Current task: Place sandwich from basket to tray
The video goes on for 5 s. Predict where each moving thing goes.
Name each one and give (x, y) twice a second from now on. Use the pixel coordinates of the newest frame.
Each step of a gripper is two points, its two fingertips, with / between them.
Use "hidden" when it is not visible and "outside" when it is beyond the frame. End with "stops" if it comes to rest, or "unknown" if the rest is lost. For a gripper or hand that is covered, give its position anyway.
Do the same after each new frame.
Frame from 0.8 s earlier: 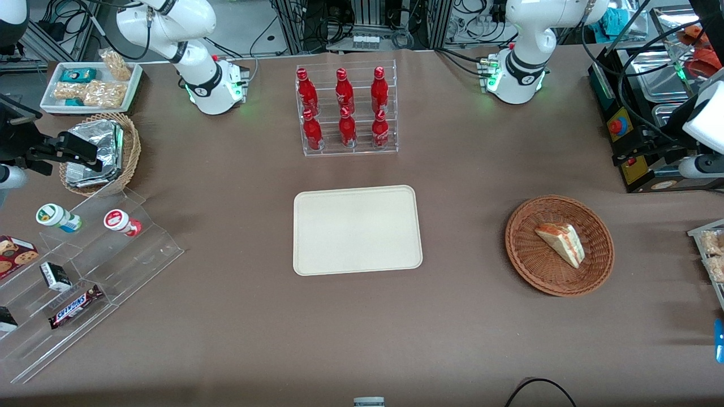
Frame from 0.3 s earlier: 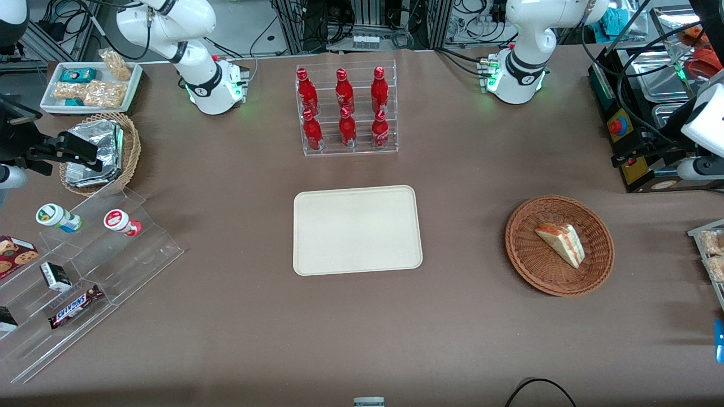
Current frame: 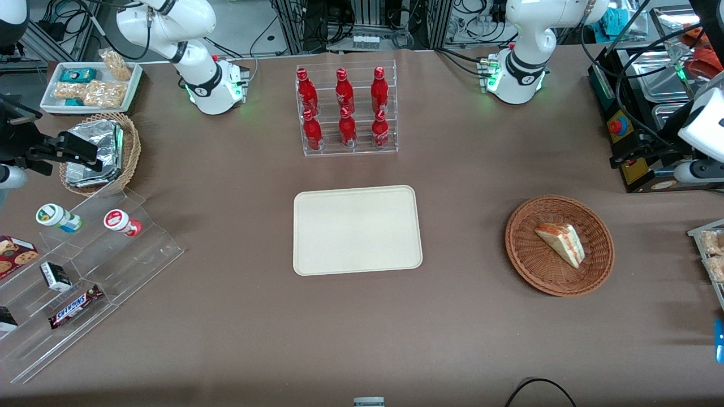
triangular sandwich: (562, 242) (562, 242) (562, 242) (562, 242) (562, 242) (551, 238) (477, 237) (403, 236) (371, 230) (356, 224) (355, 225)
gripper: (614, 164)/(660, 162) (589, 184)/(631, 182) (569, 218)/(603, 215) (565, 237)/(587, 218) (557, 245)/(569, 227) (552, 232)/(556, 229) (475, 229)/(480, 228) (393, 221)/(398, 220) (360, 213)/(365, 212) (353, 213)/(359, 212) (342, 215)/(365, 211)

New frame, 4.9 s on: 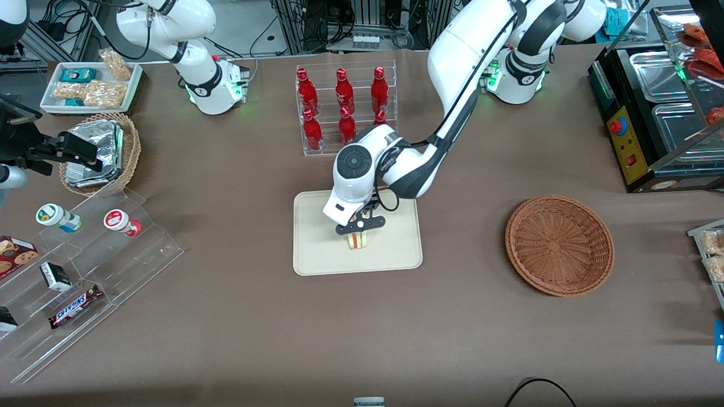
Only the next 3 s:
gripper: (345, 216)/(363, 212) (357, 209)/(390, 200) (416, 217)/(448, 204) (465, 211)/(500, 199) (516, 188)/(555, 182) (564, 162)/(606, 162) (588, 161)/(633, 162)

